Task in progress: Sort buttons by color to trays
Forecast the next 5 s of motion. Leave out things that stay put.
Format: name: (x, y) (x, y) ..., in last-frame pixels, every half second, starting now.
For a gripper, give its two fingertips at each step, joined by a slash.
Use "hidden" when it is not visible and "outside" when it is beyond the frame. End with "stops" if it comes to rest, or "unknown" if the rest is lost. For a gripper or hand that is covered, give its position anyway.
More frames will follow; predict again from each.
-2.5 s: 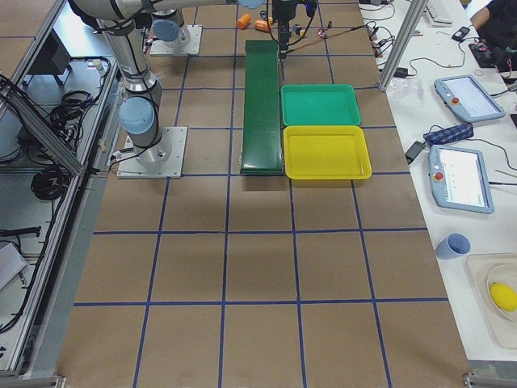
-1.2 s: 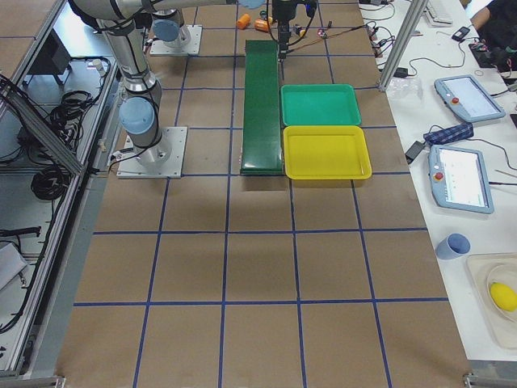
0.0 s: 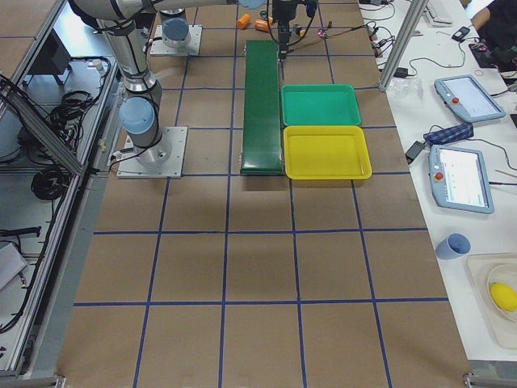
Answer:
yellow push button: hidden hidden hidden hidden hidden hidden hidden hidden (274, 37) (271, 43) (267, 48)
robot's left gripper: outside outside outside/(281, 5) (270, 11)/(280, 17) (270, 16)/(279, 23) (268, 20)/(274, 24) (272, 14)/(276, 17) (279, 17)/(284, 21) (273, 40)/(280, 43) (272, 44)/(280, 46) (261, 49)/(268, 51)

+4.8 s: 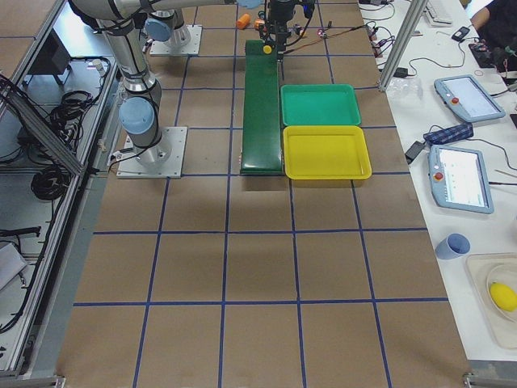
yellow push button: (268, 47) (265, 49) (261, 51) (259, 54) (260, 57) (260, 60) (260, 63) (260, 67) (260, 70) (260, 73) (260, 76)
robot's left gripper: (264, 49)/(272, 50) (258, 48)/(266, 51) (258, 51)/(266, 53) (256, 47)/(272, 51) (261, 24)/(277, 30) (271, 7)/(285, 14) (290, 15)/(295, 23) (300, 27)/(298, 35) (300, 30)/(295, 37) (299, 28)/(296, 31) (293, 22)/(290, 24)

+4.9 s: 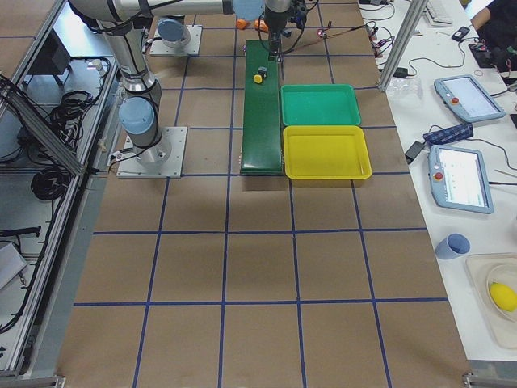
yellow push button: (260, 76) (260, 80) (260, 83) (259, 87) hidden hidden hidden hidden hidden hidden hidden
robot's left gripper: (294, 21)/(291, 24) (278, 29)/(273, 31) (264, 43)/(258, 43) (264, 48)/(258, 48) (268, 48)/(257, 49) (279, 30)/(262, 34) (286, 14)/(274, 21) (289, 22)/(278, 28) (291, 29)/(280, 35) (288, 33)/(283, 36) (290, 22)/(284, 24)
robot's right gripper: (271, 44)/(271, 61) (271, 61)/(271, 77) (264, 78)/(264, 94) (251, 93)/(258, 108) (241, 109)/(255, 123) (240, 120)/(259, 131) (242, 131)/(264, 136) stops

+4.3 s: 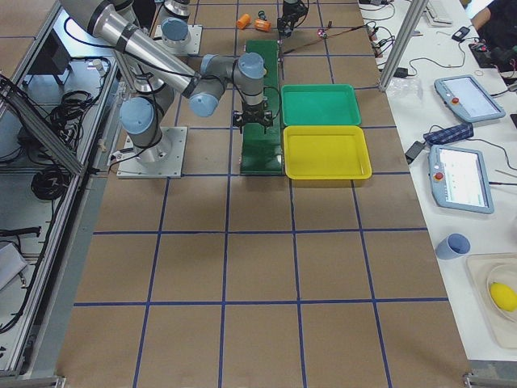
yellow push button: hidden hidden hidden hidden hidden (258, 129) (258, 130) (258, 132) (258, 135) (276, 135) (295, 134)
green push button: (286, 32) (283, 31) (280, 30) (276, 34) (272, 41) (268, 48) (266, 53) (266, 56) (266, 59) hidden hidden
robot's left gripper: (291, 31)/(281, 36) (290, 28)/(284, 30) (287, 26)/(279, 27) (275, 42)/(268, 43) (270, 49)/(262, 49) (275, 45)/(258, 46) (283, 20)/(267, 22) (277, 13)/(266, 17) (270, 22)/(261, 26) (266, 26)/(258, 30) (267, 28)/(262, 31)
robot's right gripper: (243, 133)/(265, 133) (245, 133)/(267, 133) (246, 134)/(267, 135) (246, 135)/(268, 137) (244, 135)/(265, 138) (244, 135)/(265, 138) (245, 135)/(266, 138) (245, 135)/(266, 137) (249, 137)/(262, 138) (261, 135)/(269, 136) (290, 135)/(298, 135)

